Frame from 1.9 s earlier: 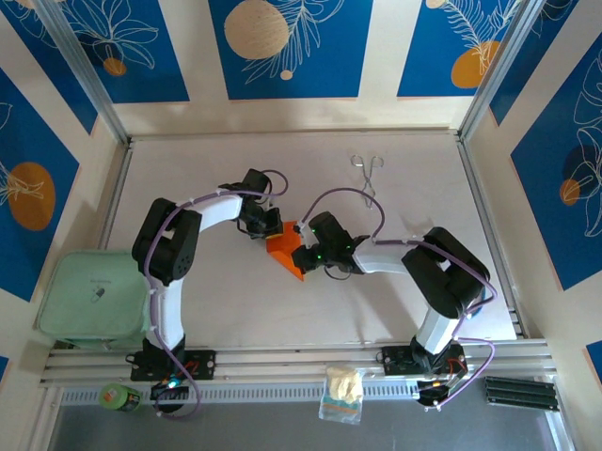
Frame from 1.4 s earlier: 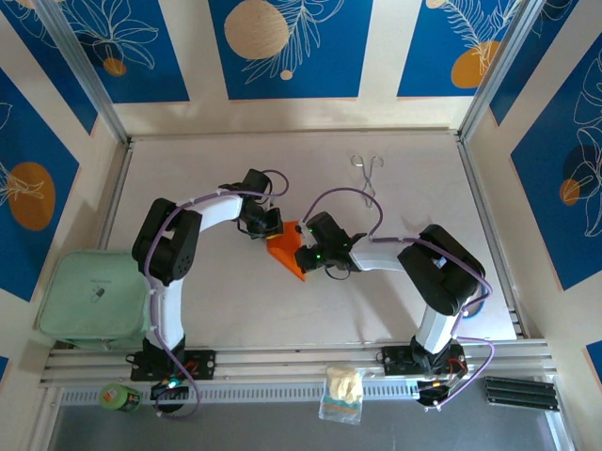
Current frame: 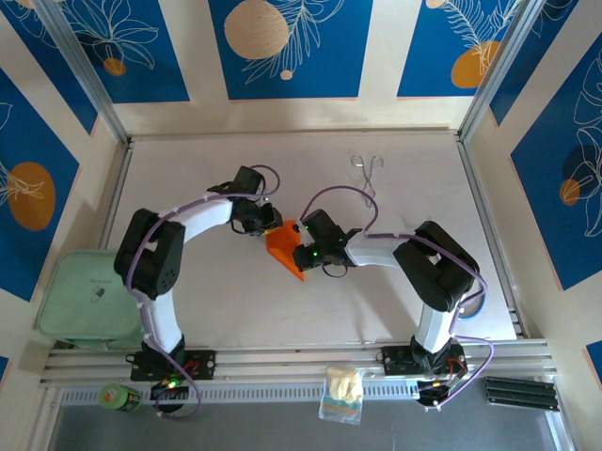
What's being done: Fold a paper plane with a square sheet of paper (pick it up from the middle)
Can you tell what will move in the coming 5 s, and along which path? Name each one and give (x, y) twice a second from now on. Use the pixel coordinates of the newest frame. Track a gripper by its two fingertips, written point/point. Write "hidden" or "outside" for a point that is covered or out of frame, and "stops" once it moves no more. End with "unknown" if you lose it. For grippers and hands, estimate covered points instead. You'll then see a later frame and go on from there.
robot's left gripper: (274, 229)/(280, 227) (278, 254)/(283, 251) (285, 251)/(288, 249) (284, 257)/(286, 255) stops
robot's right gripper: (298, 259)/(298, 259) (298, 259)/(298, 259) (298, 259)/(298, 259) (298, 259)/(298, 259) (298, 259)/(298, 259) (296, 259)/(302, 258) (297, 253)/(298, 253) (291, 267)/(291, 267) (291, 269)/(291, 269) (293, 271)/(293, 271) (301, 279)/(301, 279)

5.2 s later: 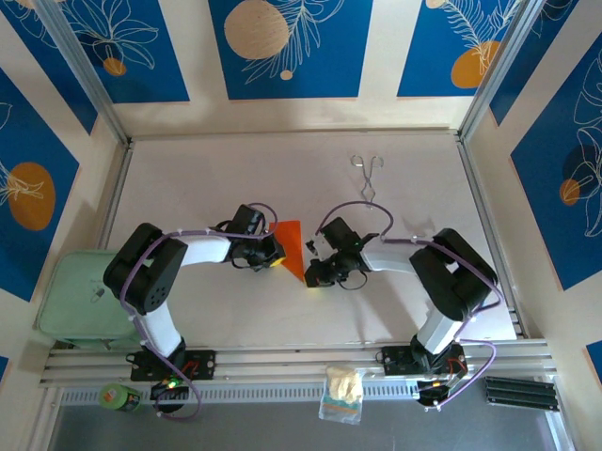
robot's left gripper: (283, 260)/(285, 258) (283, 259)/(285, 258) (285, 253)/(288, 251) (290, 263)/(292, 262) (287, 263)/(288, 262) (271, 248)/(273, 247) (256, 232)/(262, 228) (257, 243)/(267, 235) (269, 252)/(277, 245) stops
robot's right gripper: (307, 284)/(307, 284) (296, 267)/(296, 267) (298, 272)/(298, 272) (298, 272)/(298, 272) (299, 272)/(299, 272) (300, 272)/(300, 272) (299, 264)/(299, 264) (293, 250)/(297, 251) (297, 251)/(301, 252) stops

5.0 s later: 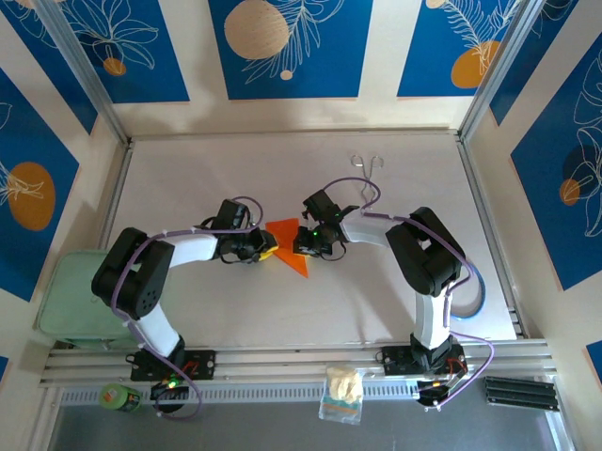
robot's left gripper: (272, 252)/(277, 247) (278, 252)/(282, 248) (279, 248)/(280, 247) (277, 243)/(278, 242) (276, 245)/(277, 244) (274, 245)/(277, 242) (258, 243)/(264, 236) (270, 249)/(273, 246) stops
robot's right gripper: (298, 252)/(302, 253) (298, 251)/(301, 252) (296, 248)/(303, 248) (292, 257)/(301, 252) (291, 262)/(298, 256) (291, 259)/(294, 257) (296, 256)/(297, 255) (290, 257)/(292, 256) (290, 259)/(293, 256) (289, 261)/(294, 256) (285, 262)/(295, 252)

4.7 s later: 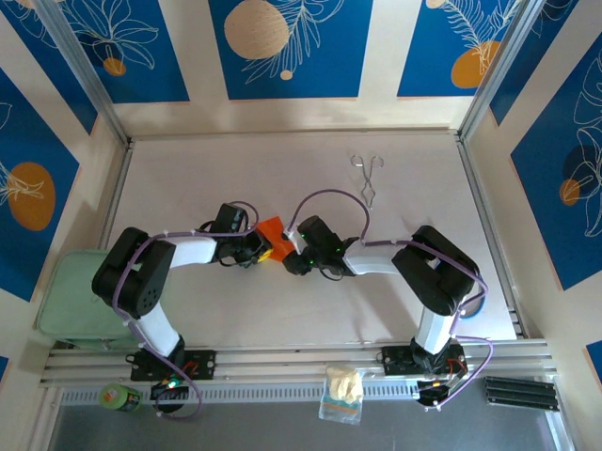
robot's left gripper: (269, 253)/(272, 250) (269, 254)/(272, 250) (269, 254)/(272, 250) (269, 254)/(272, 250) (269, 254)/(272, 250) (269, 254)/(272, 250) (269, 254)/(272, 250) (270, 248)/(274, 244) (275, 247)/(280, 242) stops

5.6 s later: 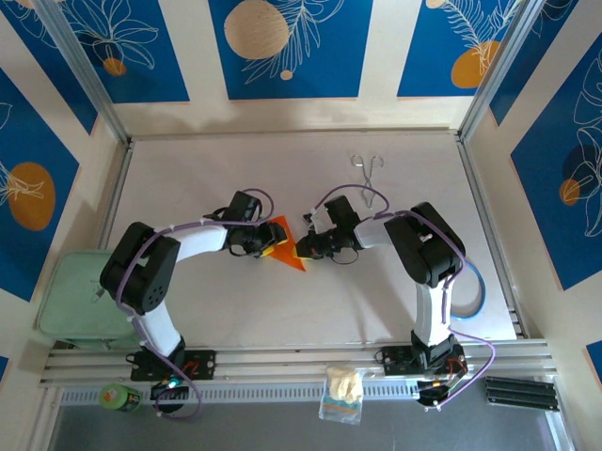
robot's left gripper: (273, 249)/(285, 241) (284, 235)/(288, 232) (288, 241)/(291, 239) (289, 241)/(291, 239) (285, 234)/(287, 232) (285, 240)/(287, 238) stops

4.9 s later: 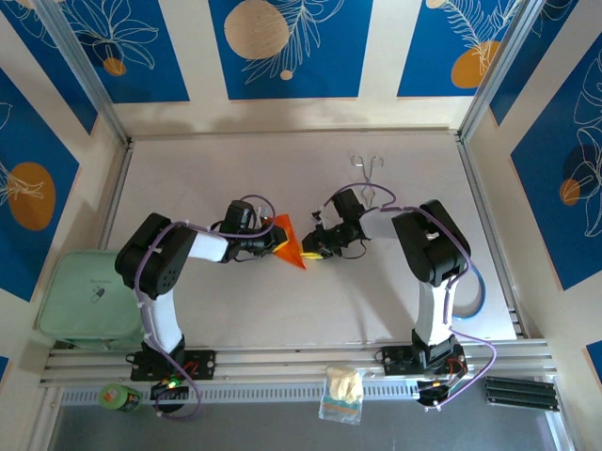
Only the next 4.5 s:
robot's right gripper: (301, 253)/(304, 254) (294, 246)/(296, 247) (295, 257)/(296, 257) (298, 258)/(299, 259) (298, 259)/(299, 259) (299, 259)/(299, 259) (300, 263)/(301, 263) (301, 264)/(302, 264) (301, 266)/(302, 266) (311, 273)/(312, 273)

